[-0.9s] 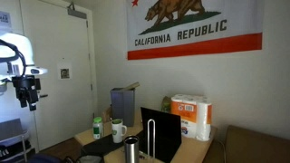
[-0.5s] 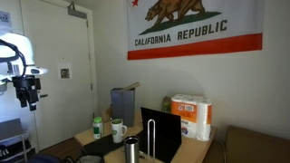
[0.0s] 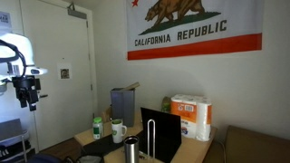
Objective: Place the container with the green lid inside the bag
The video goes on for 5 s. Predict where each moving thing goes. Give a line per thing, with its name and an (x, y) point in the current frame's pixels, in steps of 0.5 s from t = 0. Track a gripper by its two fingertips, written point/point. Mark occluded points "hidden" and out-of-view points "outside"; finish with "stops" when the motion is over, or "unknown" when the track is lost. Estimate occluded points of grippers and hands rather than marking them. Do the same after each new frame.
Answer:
gripper: (34, 110)/(25, 107) (34, 110)/(25, 107) (34, 110)/(25, 107) (46, 110)/(38, 108) (79, 110)/(70, 109) (92, 112)/(83, 110) (92, 112)/(84, 110) (96, 115)/(87, 115) (99, 117)/(89, 117) (99, 120)/(90, 120) (102, 120)/(93, 119)

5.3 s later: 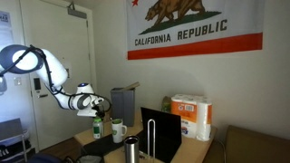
clear container with green lid: (98, 128) (97, 127) (96, 125) (91, 131) (84, 138) (78, 147) (78, 154) (80, 159) (79, 161) (84, 161) (91, 161)
gripper: (103, 120)/(96, 120) (103, 120)/(96, 120) (101, 117)/(94, 117) (99, 117)/(93, 116) (93, 128)/(88, 126) (88, 133)/(84, 130) (86, 143)/(82, 140) (88, 153)/(84, 149) (86, 161)/(82, 157) outside/(81, 159) (86, 160)/(81, 155)

